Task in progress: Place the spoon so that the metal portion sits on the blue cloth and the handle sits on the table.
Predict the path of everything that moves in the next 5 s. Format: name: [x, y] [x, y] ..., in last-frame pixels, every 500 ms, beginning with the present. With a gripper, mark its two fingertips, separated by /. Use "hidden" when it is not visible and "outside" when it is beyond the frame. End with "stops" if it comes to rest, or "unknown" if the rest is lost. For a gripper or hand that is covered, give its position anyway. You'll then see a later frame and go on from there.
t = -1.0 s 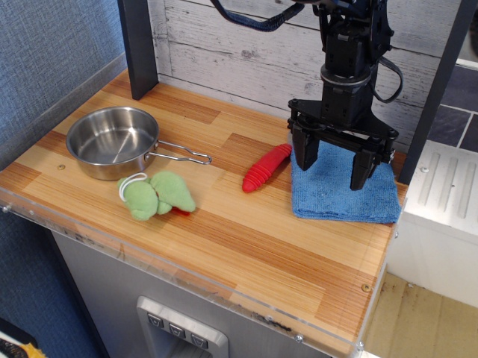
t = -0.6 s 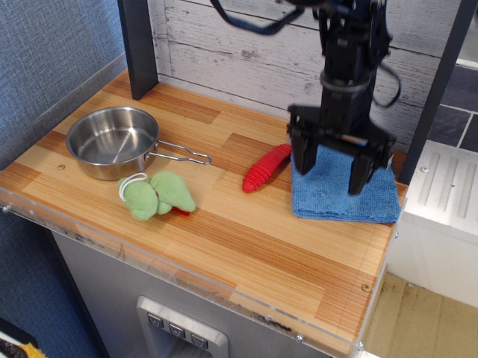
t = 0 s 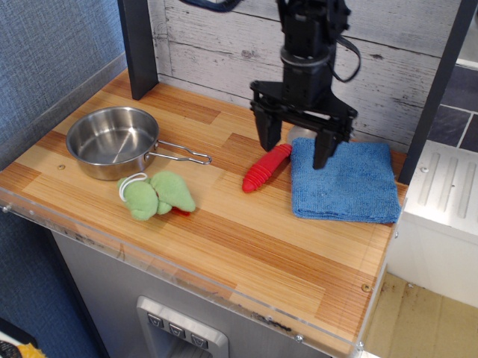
red-handled metal spoon: [276, 156] [276, 156] [276, 156] [274, 156] [263, 155] [240, 151] [240, 138] [271, 160] [304, 199] [315, 232] [317, 230]
black robot gripper: [268, 150]/[318, 169] [243, 147]/[292, 167] [232, 167]/[278, 187] [246, 171]/[273, 183] [240, 172]/[265, 181] [217, 168]/[243, 177] [214, 157]/[242, 166] [242, 180]/[271, 191] [274, 220]/[304, 234] [283, 246]/[316, 265] [276, 244]/[330, 269]

